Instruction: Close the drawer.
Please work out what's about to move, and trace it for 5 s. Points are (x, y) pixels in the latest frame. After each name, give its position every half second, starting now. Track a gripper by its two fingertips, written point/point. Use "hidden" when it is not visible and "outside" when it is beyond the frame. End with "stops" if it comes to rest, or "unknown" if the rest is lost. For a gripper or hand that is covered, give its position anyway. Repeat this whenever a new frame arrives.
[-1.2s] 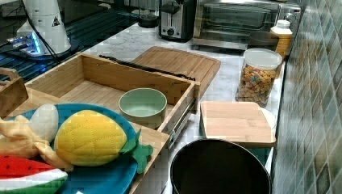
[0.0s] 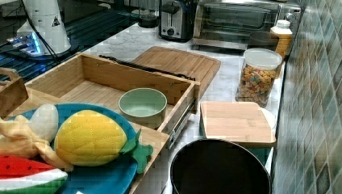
wooden drawer with black handle: (111, 96) (111, 96) (111, 96) (111, 96) (111, 96) (110, 97) (106, 101) (102, 104) (98, 108) (86, 119) (72, 132)
light green bowl: (143, 108) (143, 108) (143, 108) (143, 108) (143, 108) (142, 109) (137, 113) (133, 118) (128, 123) hidden hidden
robot gripper: outside outside (172, 46)/(175, 42) (164, 55)/(167, 52) (157, 65)/(160, 62) (150, 73)/(153, 70) (146, 77)/(149, 74) (142, 81)/(145, 79) (138, 85)/(141, 83) (130, 96)/(133, 93) (119, 109)/(122, 106)

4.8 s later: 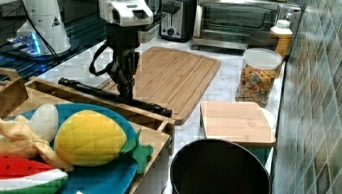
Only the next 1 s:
wooden drawer with black handle: (79, 125) (66, 138) (65, 139)
robot gripper: (125, 102)/(128, 100) (112, 115)/(116, 112) (110, 116)/(114, 113)

